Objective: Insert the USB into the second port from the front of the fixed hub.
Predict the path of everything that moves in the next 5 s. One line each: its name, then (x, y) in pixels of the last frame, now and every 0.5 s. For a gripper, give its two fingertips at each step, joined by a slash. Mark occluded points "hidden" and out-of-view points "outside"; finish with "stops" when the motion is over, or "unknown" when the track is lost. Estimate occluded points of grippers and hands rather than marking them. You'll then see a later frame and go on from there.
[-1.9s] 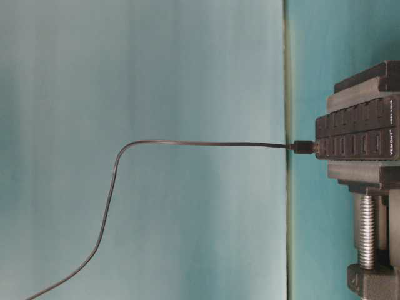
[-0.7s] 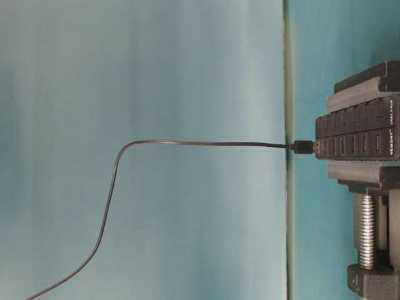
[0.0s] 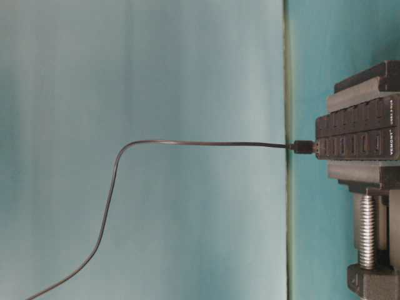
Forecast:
robot's right gripper: outside outside (222, 25)/(221, 26) (241, 67)/(240, 67) (265, 95)/(264, 95) (275, 115)/(274, 115) (280, 128)/(278, 128) (284, 129)/(280, 129) (301, 136)/(276, 133) (302, 154)/(277, 148) (306, 159)/(281, 153)

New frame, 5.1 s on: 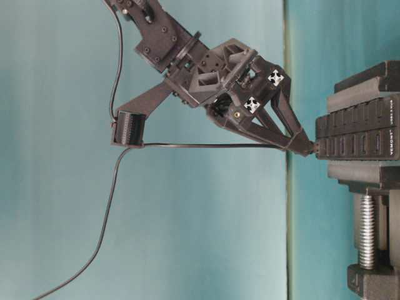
black USB plug with cable: (306, 148) (306, 148) (306, 148) (284, 147) (261, 146) (240, 146) (256, 147) (277, 148) (304, 150) (324, 148) (330, 148)
robot's right gripper: (305, 159)/(281, 153) (297, 157)/(289, 155) (295, 156)/(292, 156) (280, 163)/(277, 162) (243, 161)/(241, 160) (223, 152)/(222, 152) (230, 152)/(229, 152) (257, 157)/(255, 157) (287, 159)/(285, 158) (307, 158)/(304, 158) (313, 158)/(310, 158)

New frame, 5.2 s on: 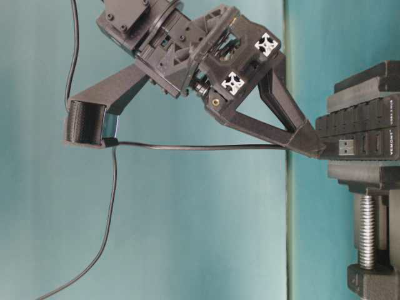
black USB plug with cable: (333, 148) (335, 146) (342, 145) (345, 145) (347, 145) (349, 146) (349, 146) (351, 145) stops
robot's right gripper: (314, 158)/(311, 158) (319, 155)/(316, 155) (328, 154)/(325, 153) (330, 152)/(326, 152) (333, 149)/(330, 149) (337, 157)/(333, 156) (338, 155)/(335, 155) (347, 146)/(343, 146) (354, 146)/(350, 146) (357, 144)/(353, 144) (357, 144)/(353, 144)

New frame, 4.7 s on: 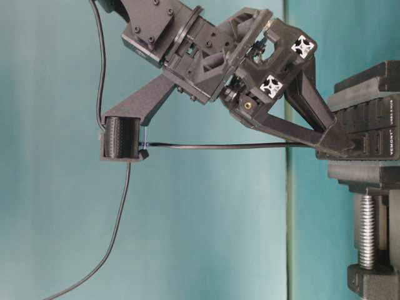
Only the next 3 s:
robot's right gripper: (358, 144)/(354, 144) (357, 144)/(351, 144) (382, 141)/(342, 141) (369, 144)/(332, 144) (328, 121)/(299, 125) (297, 96)/(275, 105) (297, 90)/(275, 100)

